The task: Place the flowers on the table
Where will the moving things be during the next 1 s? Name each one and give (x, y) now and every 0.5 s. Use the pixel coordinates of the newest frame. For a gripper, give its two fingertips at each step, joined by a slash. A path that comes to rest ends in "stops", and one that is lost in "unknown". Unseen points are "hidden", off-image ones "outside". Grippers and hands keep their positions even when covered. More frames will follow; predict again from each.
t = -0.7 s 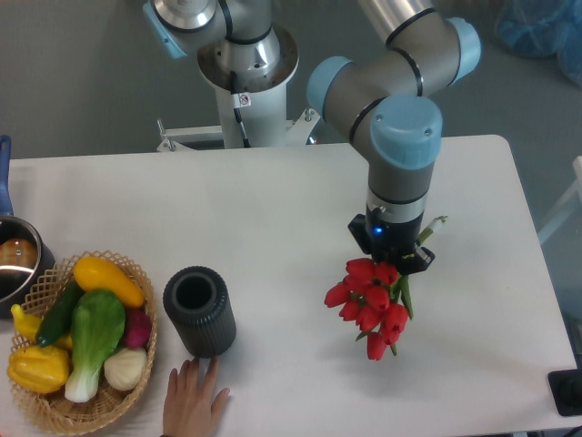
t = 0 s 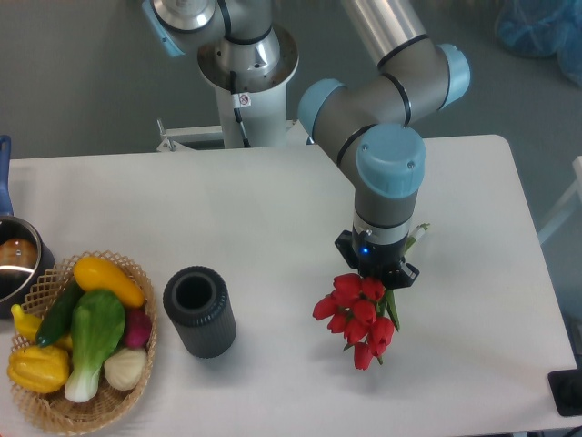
bunch of red tulips: (362, 310) (349, 310) (342, 304)
black robot gripper: (370, 281)/(383, 288) (350, 280)/(376, 296) (341, 275)/(391, 304)

